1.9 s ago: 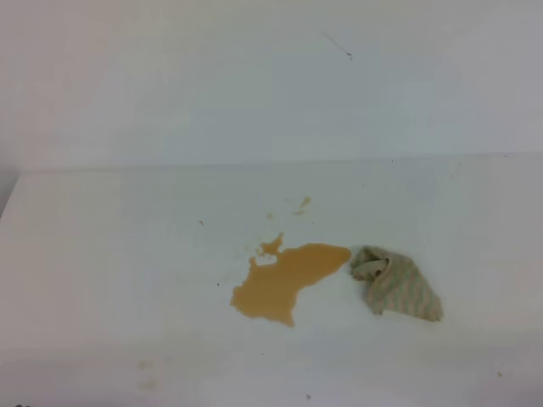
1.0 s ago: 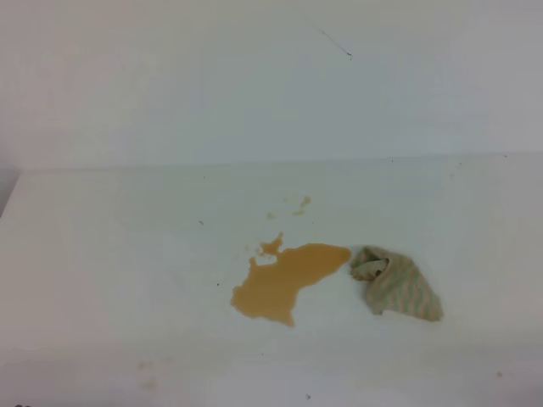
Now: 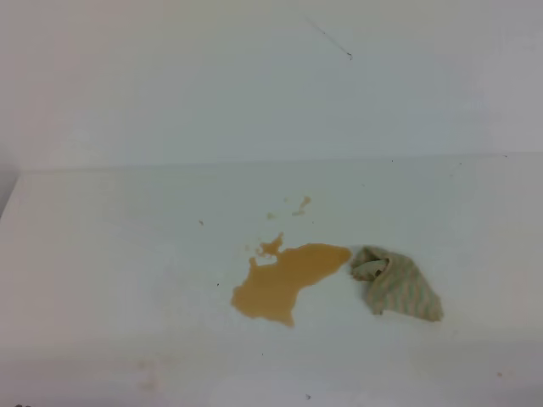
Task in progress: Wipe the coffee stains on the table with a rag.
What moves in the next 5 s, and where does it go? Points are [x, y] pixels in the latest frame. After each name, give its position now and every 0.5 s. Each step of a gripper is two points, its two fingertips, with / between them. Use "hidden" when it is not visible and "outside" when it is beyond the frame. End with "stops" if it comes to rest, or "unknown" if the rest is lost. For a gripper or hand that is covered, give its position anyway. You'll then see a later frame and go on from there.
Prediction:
striped green rag: [397, 284] [397, 284] [397, 284] [397, 284] [397, 284] [397, 284] [397, 284] [398, 285] [396, 275] [354, 237] [317, 260]
robot's right gripper: outside outside outside outside outside [514, 186]/[518, 184] [408, 245]/[447, 227] [386, 267]/[426, 251] [395, 243]/[399, 241] [361, 216]/[362, 216] [312, 258]/[312, 258]

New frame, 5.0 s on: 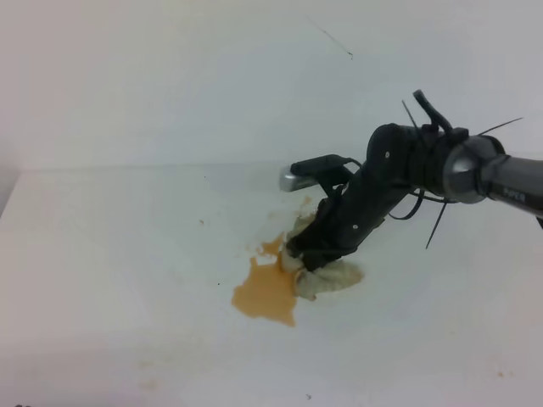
striped green rag: [317, 260] [285, 248] [259, 246] [257, 285] [269, 276] [304, 243] [309, 238] [309, 228] [345, 242] [417, 287] [417, 295]
robot's right gripper: [312, 258]/[312, 258] [279, 259]/[279, 259] [255, 223]/[255, 223] [257, 278]/[257, 278] [286, 271]/[286, 271] [319, 220]/[320, 220] [323, 214]/[323, 214] [268, 234]/[268, 234] [364, 186]/[364, 186] [407, 251]/[423, 248] [427, 212]/[473, 196]

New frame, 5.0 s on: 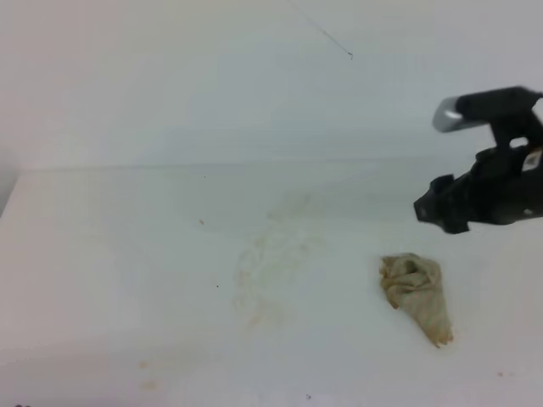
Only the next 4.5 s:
robot's right gripper: [427, 212]/[473, 196] outside outside outside outside outside outside stops

